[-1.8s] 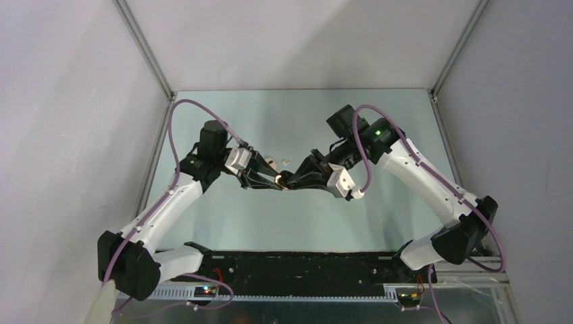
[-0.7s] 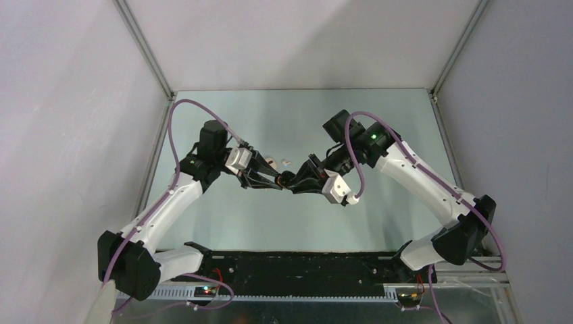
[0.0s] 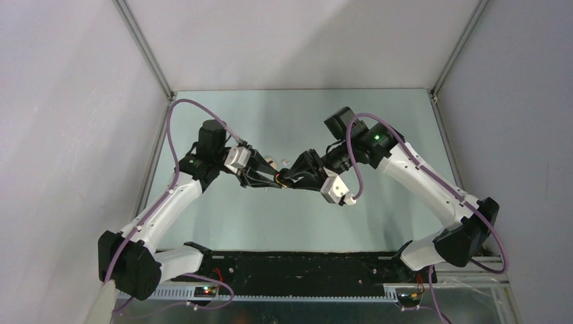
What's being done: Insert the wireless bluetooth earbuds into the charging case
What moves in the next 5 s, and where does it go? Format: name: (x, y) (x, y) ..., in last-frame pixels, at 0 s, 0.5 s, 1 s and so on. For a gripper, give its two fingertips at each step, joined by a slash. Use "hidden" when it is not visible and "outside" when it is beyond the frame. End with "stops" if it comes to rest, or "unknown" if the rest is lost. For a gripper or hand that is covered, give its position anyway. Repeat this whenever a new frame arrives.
black charging case: (283, 178) (282, 163) (281, 157) (275, 151) (260, 151) (244, 166) (239, 166) stops
robot's left gripper: (284, 180)/(282, 186) (280, 166)/(278, 172) (279, 159)/(278, 165) (281, 150)/(280, 155) (257, 154)/(260, 154) (242, 170)/(245, 168) (218, 177)/(232, 162) (209, 153)/(226, 143) (215, 165)/(227, 151) (216, 162)/(226, 149) (225, 165)/(238, 157)
robot's right gripper: (292, 186)/(284, 178) (304, 186)/(293, 170) (289, 164)/(284, 141) (286, 168)/(282, 145) (299, 147)/(309, 128) (281, 169)/(285, 157) (277, 163)/(277, 148) (265, 170)/(261, 154) (261, 176)/(256, 163) (261, 176)/(257, 166) (272, 182)/(270, 172)

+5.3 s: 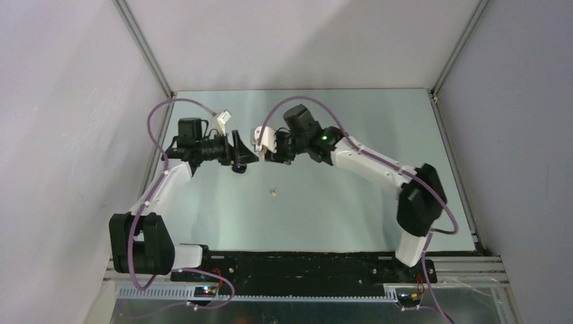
robot's left gripper: (248, 158)/(259, 158) (269, 153)/(273, 157) (274, 147)/(277, 149) (277, 147)/(280, 148) (278, 148)/(281, 149) (275, 147)/(277, 148) (275, 158)/(275, 161) (281, 160)/(281, 165) (281, 158)/(281, 163) (281, 156)/(282, 161) (278, 147)/(281, 163)
robot's right gripper: (270, 159)/(270, 146) (278, 158)/(278, 146) (281, 155)/(282, 142) (275, 153)/(276, 140) (273, 153)/(274, 140) (273, 152)/(275, 138) (290, 152)/(294, 126) (285, 165)/(284, 146) (281, 159)/(282, 150) (283, 153)/(284, 150) (286, 149)/(286, 145)

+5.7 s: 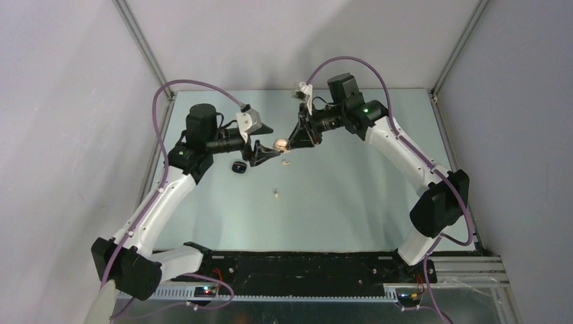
robot's left gripper: (275, 132)/(281, 152) (279, 138)/(283, 155) (280, 141)/(283, 155) (280, 145)/(281, 151) (280, 148)/(281, 152) (278, 149)/(279, 153) (275, 152)/(275, 156) stops
robot's right gripper: (287, 146)/(287, 143) (286, 146)/(286, 143) (286, 145)/(286, 142) (286, 144)/(286, 141) (286, 141)/(287, 136) (293, 135)/(295, 126) (286, 149)/(287, 135) (279, 151)/(280, 141) (281, 136)/(283, 128) (292, 127)/(295, 116) (277, 145)/(279, 130)

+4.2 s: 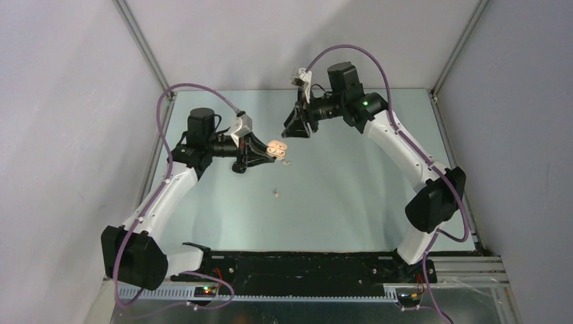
beige charging case: (277, 149) (273, 148) (270, 149) (271, 151) (258, 148) (247, 139) (236, 133) (225, 126) (219, 123) stops
robot's left gripper: (275, 155)/(275, 159) (271, 153)/(272, 157) (270, 155)/(271, 159) (270, 156)/(270, 160) (257, 154)/(258, 157) (248, 146)/(250, 149) (237, 140)/(239, 142) (225, 132)/(227, 133) stops
robot's right gripper: (282, 134)/(284, 125) (285, 137)/(288, 122) (276, 145)/(279, 130) (281, 138)/(282, 124) (299, 150)/(299, 143) (298, 164)/(297, 159) (289, 172)/(289, 165) (290, 168)/(290, 162) (283, 153)/(286, 149) (281, 159)/(286, 156) (282, 163)/(287, 160)

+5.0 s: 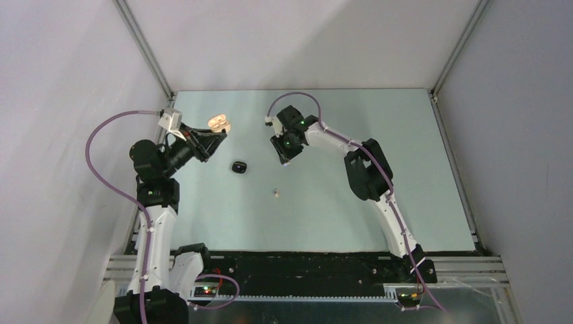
beige charging case: (219, 124) (222, 126) (231, 134) (239, 141) (238, 138) (236, 137) (236, 137) (236, 137) (236, 137) (239, 137) (246, 133)
white earbud: (286, 162) (283, 168) (294, 183) (306, 197) (308, 195) (308, 195) (308, 195) (308, 197) hidden hidden hidden
robot's left gripper: (222, 131)/(225, 132) (223, 132)/(226, 133) (236, 147)/(238, 150) (241, 148)/(242, 151) (239, 145)/(241, 148) (238, 144)/(240, 147) (238, 144)/(240, 147) (238, 144)/(240, 147) (238, 144)/(240, 146) (240, 144)/(242, 147) (251, 145)/(252, 148)
robot's right gripper: (282, 163)/(287, 160) (281, 166)/(283, 164) (297, 166)/(297, 166) (300, 187)/(300, 187) (304, 161)/(305, 159) (315, 176)/(315, 170) (311, 189)/(309, 183) (309, 197)/(306, 190) (307, 200)/(305, 194) (306, 200)/(305, 197) (293, 142)/(294, 138)

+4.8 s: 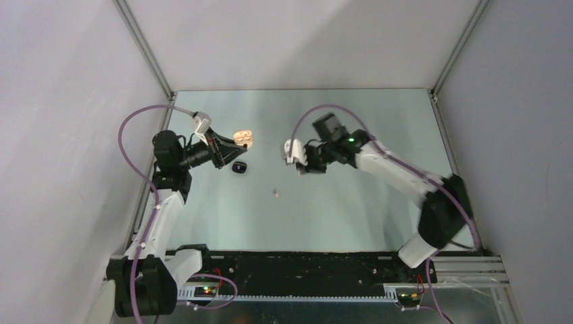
beige charging case: (243, 138) (254, 124) (258, 129) (255, 130) (256, 131) (256, 132) (256, 132) (255, 132) (255, 132) (243, 130) (225, 128)
white earbud: hidden (269, 127) (264, 122) hidden hidden hidden hidden hidden (256, 216) stops
robot's left gripper: (245, 145)/(247, 148) (256, 131)/(258, 133) (260, 135)/(262, 139) (259, 135)/(260, 138) (259, 137)/(261, 141) (259, 137)/(261, 141) (259, 137)/(261, 141) (259, 137)/(261, 141) (259, 138)/(261, 142) (247, 133)/(249, 136) (227, 134)/(230, 136)
robot's right gripper: (300, 172)/(300, 169) (271, 127)/(272, 123) (263, 122)/(264, 118) (256, 128)/(256, 125) (252, 131)/(252, 129) (252, 132)/(251, 129) (256, 134)/(252, 126) (257, 134)/(253, 124) (256, 136)/(252, 125) (284, 150)/(284, 138) (278, 196)/(275, 189)

